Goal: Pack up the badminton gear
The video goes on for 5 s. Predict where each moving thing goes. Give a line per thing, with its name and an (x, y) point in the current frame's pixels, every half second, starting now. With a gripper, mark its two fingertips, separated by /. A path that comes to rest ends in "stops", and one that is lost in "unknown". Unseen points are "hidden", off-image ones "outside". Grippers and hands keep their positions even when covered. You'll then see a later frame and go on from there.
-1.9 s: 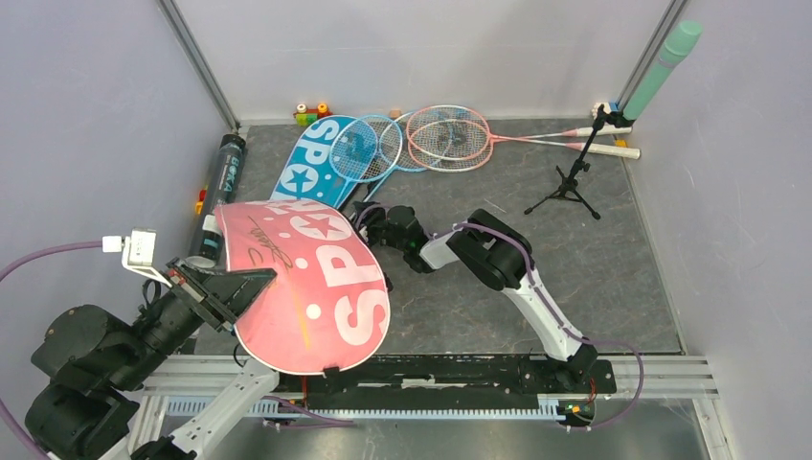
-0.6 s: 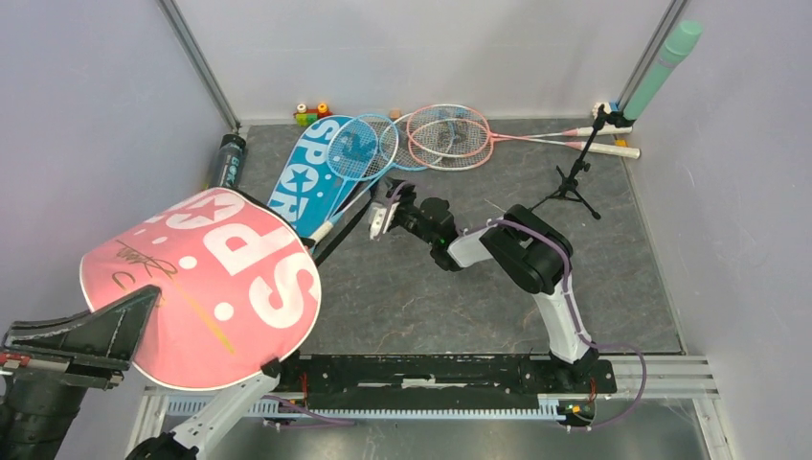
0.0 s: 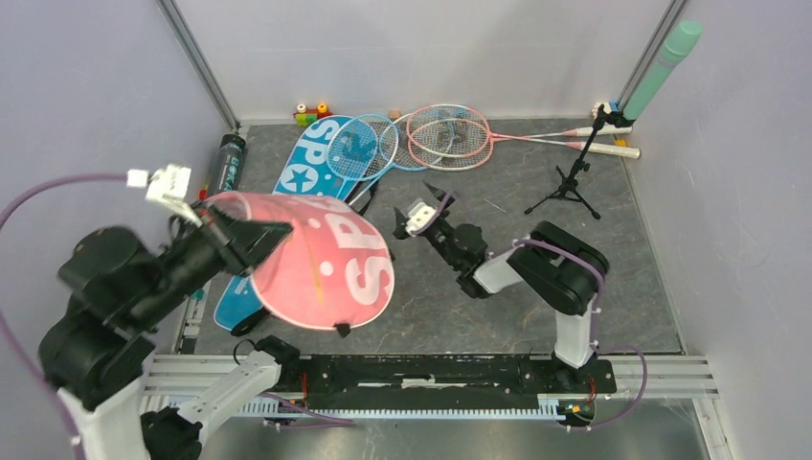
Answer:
pink racket bag: (315, 258) (371, 208) (424, 191) (370, 197) (390, 240) (388, 241) (379, 246) (372, 232) (397, 204) (426, 190) (426, 214)
blue badminton racket: (373, 187) (378, 191) (402, 206) stops
robot's left gripper: (291, 221)/(292, 221) (341, 154)/(342, 155) (398, 138)/(398, 138) (342, 187)/(342, 187) (387, 252)/(387, 252) (375, 294)/(375, 294) (358, 308)/(358, 308) (347, 309)/(368, 297) (340, 202)/(359, 220) (369, 190)/(394, 217) (352, 211)/(382, 231)
robot's right gripper: (394, 206)/(420, 181) (449, 226)/(483, 207) (455, 250)/(486, 231) (451, 247)/(483, 235) (479, 245)/(512, 242) (441, 260)/(469, 248) (402, 267)/(422, 259) (401, 255)/(401, 255) (431, 172)/(431, 172) (439, 187)/(439, 187) (445, 207)/(445, 207)

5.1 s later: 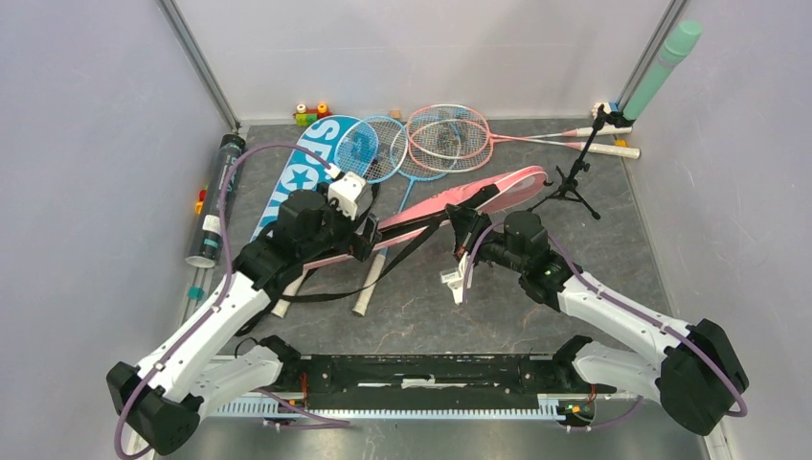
pink racket bag: (425, 216) (425, 220) (406, 232) (391, 222) (397, 227) (406, 234) (425, 248) (421, 261) (415, 266) (400, 260) (377, 251)
robot's left gripper: (350, 214)/(380, 234) (357, 229)/(379, 245) (376, 234)/(376, 234) (360, 185)/(360, 185) (373, 219)/(373, 219) (398, 234)/(398, 234) (398, 242)/(398, 242) (352, 267)/(363, 265) (358, 265)/(389, 262) (367, 234)/(367, 234) (342, 229)/(342, 229)
robot's right gripper: (445, 209)/(445, 209) (446, 214)/(446, 214) (449, 213)/(446, 188) (456, 225)/(479, 194) (457, 264)/(481, 240) (421, 241)/(443, 221) (451, 240)/(451, 240) (460, 252)/(460, 252) (439, 266)/(439, 266) (445, 247)/(474, 222) (468, 160)/(497, 136)

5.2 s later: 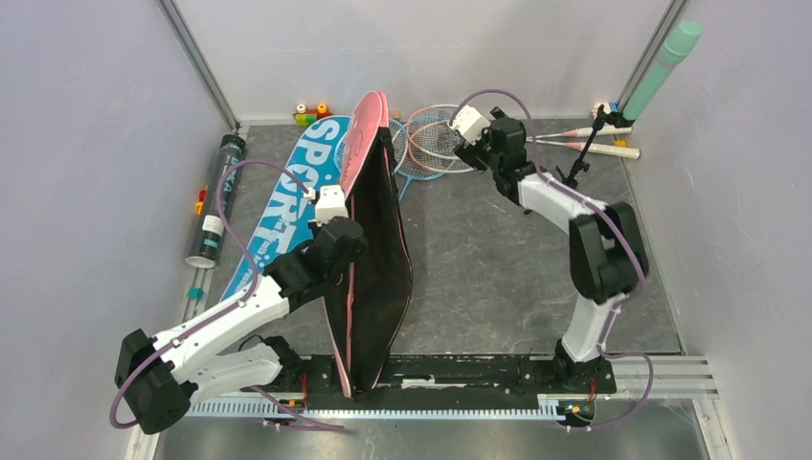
pink racket bag: (370, 248) (372, 251) (373, 254) (354, 250) (332, 245) (342, 244) (362, 235) (357, 225) (364, 221) (370, 217) (376, 213)
pink badminton racket: (510, 140) (510, 137) (510, 134) (486, 103) (460, 69) (478, 117) (492, 192) (493, 238) (492, 230) (491, 222) (489, 215)
pink badminton racket: (506, 140) (506, 137) (506, 134) (484, 103) (460, 69) (479, 117) (495, 190) (477, 231) stops
robot's left gripper: (342, 230)/(342, 230) (345, 233)/(345, 233) (348, 234)/(348, 234) (329, 227)/(329, 227) (303, 235)/(303, 235) (327, 231)/(327, 231) (341, 212)/(341, 212) (336, 203)/(336, 203) (354, 223)/(354, 223) (363, 216)/(363, 216) (351, 190)/(351, 190)
robot's right gripper: (479, 150)/(503, 126) (513, 146)/(522, 126) (522, 129)/(522, 129) (500, 109)/(500, 109) (437, 60)/(437, 60) (482, 135)/(482, 135) (504, 207)/(504, 207) (466, 224)/(498, 218) (483, 245)/(510, 247) (486, 223)/(495, 226) (489, 211)/(489, 211)

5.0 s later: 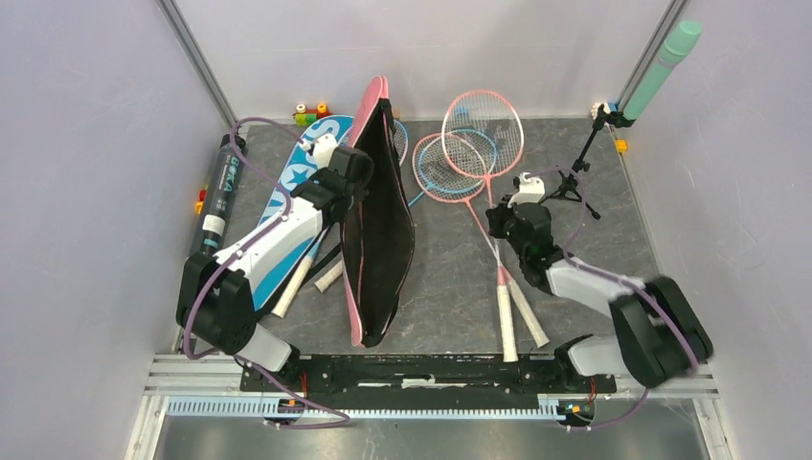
pink racket bag: (377, 213) (365, 211) (367, 213) (387, 234) (404, 253) (400, 257) (401, 257) (400, 251) (400, 225) (392, 220) (380, 222)
pink badminton racket: (490, 213) (463, 243) (448, 260) (436, 258) (424, 246) (418, 253) (419, 254) (421, 252) (418, 227) (406, 226) (390, 221)
robot's left gripper: (351, 190)/(351, 190) (341, 183)/(341, 183) (353, 182)/(353, 182) (403, 231)/(403, 231) (409, 237)/(409, 237) (408, 244)/(408, 244) (411, 244)/(411, 244) (415, 240)/(415, 240) (412, 212)/(412, 212) (397, 217)/(397, 217) (400, 238)/(419, 238)
robot's right gripper: (489, 211)/(489, 211) (467, 248)/(467, 248) (452, 266)/(452, 266) (421, 246)/(421, 246) (417, 226)/(417, 226) (414, 280)/(430, 270) (453, 317)/(471, 301) (458, 329)/(462, 326) (446, 287)/(451, 285) (428, 290)/(434, 289) (421, 260)/(425, 261)

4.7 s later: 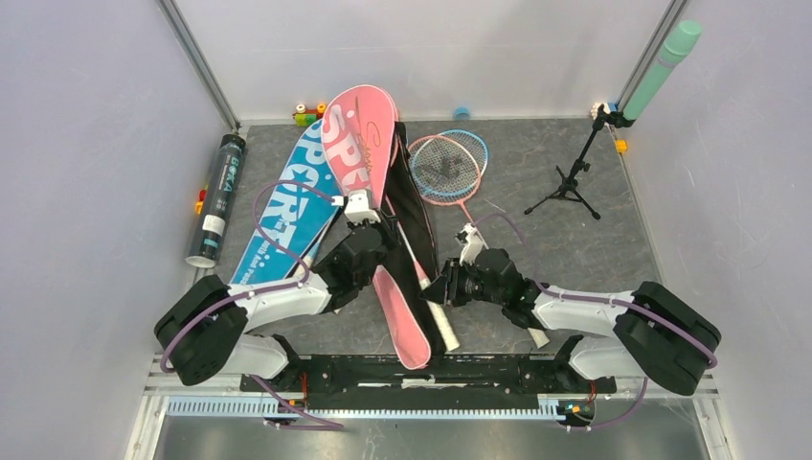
pink racket bag: (387, 222) (373, 222) (370, 224) (367, 225) (423, 201) (458, 192) (446, 248) (432, 242) (428, 204) (424, 166) (418, 180)
pink badminton racket: (400, 229) (381, 214) (376, 216) (373, 216) (428, 202) (463, 201) (448, 247) (434, 243) (429, 209) (424, 175) (418, 182)
robot's left gripper: (395, 218)/(398, 218) (393, 248)/(415, 247) (399, 253)/(399, 253) (390, 265)/(390, 265) (435, 255)/(435, 255) (466, 244)/(466, 244) (466, 276)/(466, 276) (441, 294)/(441, 294) (429, 297)/(429, 297) (419, 245)/(444, 265) (368, 215)/(400, 230)
robot's right gripper: (421, 291)/(426, 291) (413, 262)/(417, 263) (408, 266)/(413, 266) (397, 270)/(401, 270) (443, 258)/(449, 257) (473, 258)/(480, 258) (459, 255)/(485, 252) (462, 248)/(494, 241) (447, 244)/(451, 242) (419, 163)/(419, 163) (429, 137)/(429, 137)

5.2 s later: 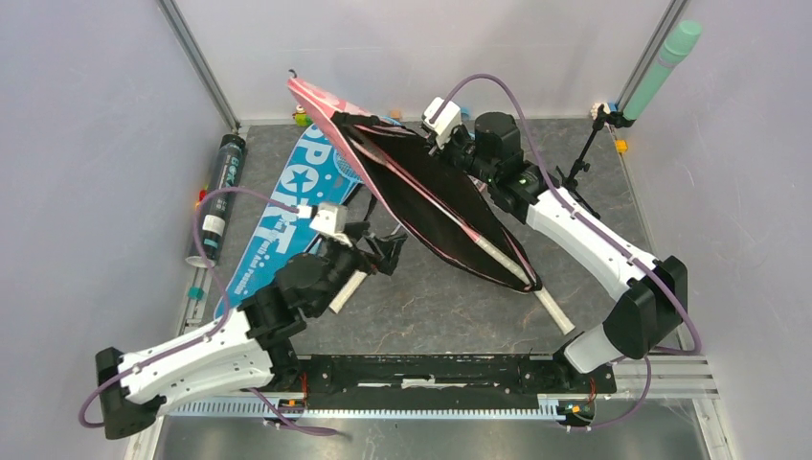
pink racket bag: (416, 191) (419, 216) (411, 217) (371, 210) (341, 201) (362, 183) (381, 199) (379, 201) (386, 193) (392, 201) (398, 215)
pink badminton racket: (416, 189) (419, 215) (412, 216) (375, 212) (347, 206) (365, 188) hidden hidden hidden hidden hidden
pink badminton racket: (487, 225) (496, 224) (497, 224) (503, 224) (507, 225) (502, 224) (494, 224) (489, 210) (469, 232) (451, 241) (431, 240)
robot's left gripper: (373, 223)/(405, 232) (379, 245)/(411, 242) (379, 248)/(403, 236) (363, 233)/(363, 233) (339, 206)/(339, 206) (354, 177)/(354, 177) (365, 180)/(365, 180) (368, 178)/(368, 178) (376, 158)/(376, 158) (388, 166)/(388, 166) (401, 189)/(401, 189)
robot's right gripper: (426, 145)/(426, 145) (409, 184)/(409, 184) (405, 184)/(405, 184) (416, 201)/(437, 180) (478, 212)/(508, 202) (497, 231)/(515, 226) (502, 231)/(502, 231) (499, 211)/(499, 211) (472, 236)/(472, 236) (434, 234)/(434, 234) (402, 208)/(402, 208)

